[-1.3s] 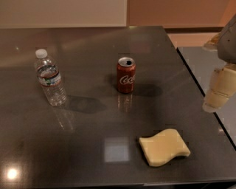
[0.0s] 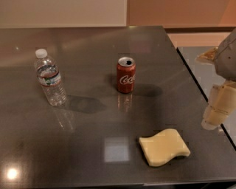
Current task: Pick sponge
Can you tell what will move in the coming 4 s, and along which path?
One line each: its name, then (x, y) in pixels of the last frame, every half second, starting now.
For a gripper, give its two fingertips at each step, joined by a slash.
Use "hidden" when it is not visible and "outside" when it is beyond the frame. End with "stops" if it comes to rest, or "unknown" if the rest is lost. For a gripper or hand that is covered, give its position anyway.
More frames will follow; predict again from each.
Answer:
yellow sponge: (164, 147) (164, 147) (164, 147) (164, 147) (164, 147) (164, 148) (164, 148) (165, 143) (169, 126)
robot gripper: (196, 59)/(206, 127) (185, 76)/(202, 148) (176, 90)/(196, 164) (169, 102)/(190, 174) (165, 111)/(184, 174) (162, 123)/(176, 168) (164, 131)/(171, 159) (166, 130)/(171, 151) (170, 114)/(174, 134)

